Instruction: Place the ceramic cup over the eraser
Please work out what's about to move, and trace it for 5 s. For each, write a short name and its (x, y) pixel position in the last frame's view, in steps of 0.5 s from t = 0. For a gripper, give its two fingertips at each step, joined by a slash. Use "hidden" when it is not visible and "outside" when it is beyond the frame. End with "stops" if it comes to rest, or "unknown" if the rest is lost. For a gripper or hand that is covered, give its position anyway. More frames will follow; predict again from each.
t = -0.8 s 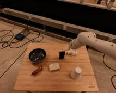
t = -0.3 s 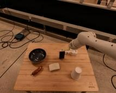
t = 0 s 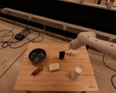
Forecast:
white ceramic cup: (76, 73) (76, 73) (76, 73) (76, 73) (76, 73) (76, 73) (76, 73) (76, 73) (76, 73) (77, 73) (78, 69)
robot's right gripper: (62, 51)/(72, 49) (62, 51)/(72, 49) (62, 51)/(72, 49) (63, 52)/(73, 49) (68, 57)/(79, 53) (69, 64)/(80, 61) (70, 68)/(82, 66) (71, 71)/(83, 69) (73, 72)/(83, 70) (76, 72)/(80, 71) (79, 67)/(79, 67)

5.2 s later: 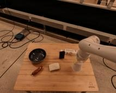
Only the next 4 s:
white ceramic cup: (77, 65) (76, 56) (71, 50) (66, 49) (63, 50) (63, 51) (63, 53) (63, 53) (63, 54)
robot's right gripper: (78, 64)/(79, 64) (77, 54)/(78, 54) (72, 49)/(73, 48) (67, 47)/(68, 47) (63, 47)/(64, 47) (62, 48)/(63, 48) (63, 50)/(64, 49) (60, 52)/(65, 48) (59, 53)/(67, 48)

